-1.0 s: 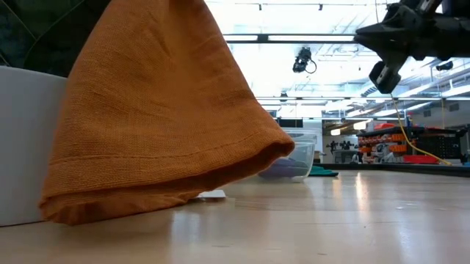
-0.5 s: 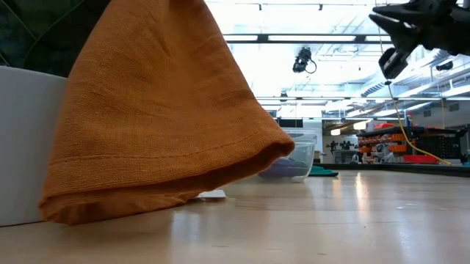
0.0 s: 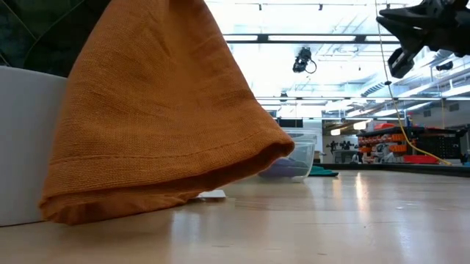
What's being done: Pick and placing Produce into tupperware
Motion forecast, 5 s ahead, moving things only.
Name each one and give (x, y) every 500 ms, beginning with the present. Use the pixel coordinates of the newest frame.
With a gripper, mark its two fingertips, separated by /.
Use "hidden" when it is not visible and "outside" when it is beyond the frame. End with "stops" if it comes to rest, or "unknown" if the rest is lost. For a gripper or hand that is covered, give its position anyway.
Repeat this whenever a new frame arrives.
robot's right gripper: (378, 16)/(378, 17) (379, 25)/(379, 25) (374, 33)/(374, 33) (373, 52)/(373, 52) (372, 57)/(372, 57) (377, 69)/(377, 69) (383, 59)/(383, 59) (383, 56)/(383, 56) stops

